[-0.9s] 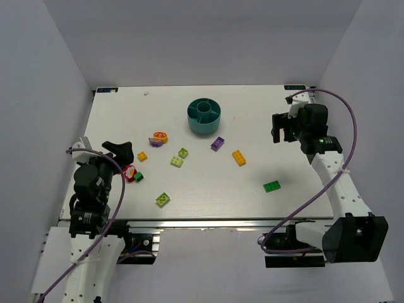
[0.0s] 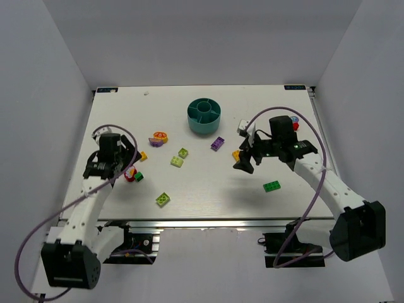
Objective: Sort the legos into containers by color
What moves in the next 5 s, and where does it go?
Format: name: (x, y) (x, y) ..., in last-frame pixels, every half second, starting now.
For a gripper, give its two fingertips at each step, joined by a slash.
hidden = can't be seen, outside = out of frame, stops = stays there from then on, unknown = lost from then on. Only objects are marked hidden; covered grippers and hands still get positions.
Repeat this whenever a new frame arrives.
small green lego brick: hidden (123, 156) (123, 156) (123, 156) (132, 147) (152, 127) (179, 114) (189, 112) (192, 112) (193, 112) (194, 117)
robot's left gripper: (124, 164)/(138, 154) (119, 149)/(131, 150) (122, 154)/(132, 158) (120, 152)/(129, 155) (118, 153)/(126, 155) (122, 153)/(127, 154) (139, 122)/(143, 120) (182, 113)/(186, 111) (187, 109)/(190, 107) (188, 107)/(192, 104) (189, 111)/(195, 106)
robot's right gripper: (233, 166)/(239, 148) (229, 166)/(230, 156) (230, 170)/(231, 157) (230, 171)/(232, 158) (231, 171)/(232, 158) (231, 171)/(233, 158) (234, 154)/(234, 154) (240, 140)/(241, 140) (242, 141)/(242, 141) stops

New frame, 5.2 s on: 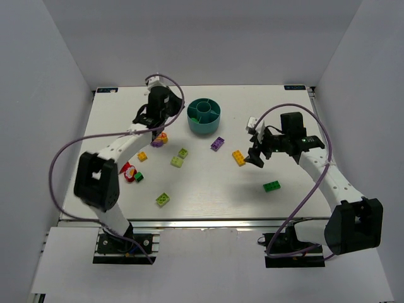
long green lego brick: (272, 186) (272, 186) (272, 186) (272, 186) (272, 186) (252, 156) (219, 126) (199, 109) (192, 103) (185, 109) (189, 111)
robot's left gripper: (183, 101)/(183, 101) (148, 138)/(161, 132) (137, 154)/(151, 146) (136, 156)/(150, 147) (137, 156)/(150, 148) (135, 157)/(149, 149) (135, 159)/(148, 149) (134, 160)/(146, 150) (133, 161)/(144, 151) (133, 163)/(145, 152) (135, 164)/(147, 153)
robot's right gripper: (244, 159)/(250, 141) (270, 189)/(263, 170) (273, 192)/(266, 175) (272, 193)/(266, 179) (271, 190)/(268, 183) (247, 156)/(246, 149) (207, 124)/(209, 118) (193, 105)/(197, 99) (187, 97)/(192, 92) (181, 112)/(183, 105) (187, 114)/(188, 107)

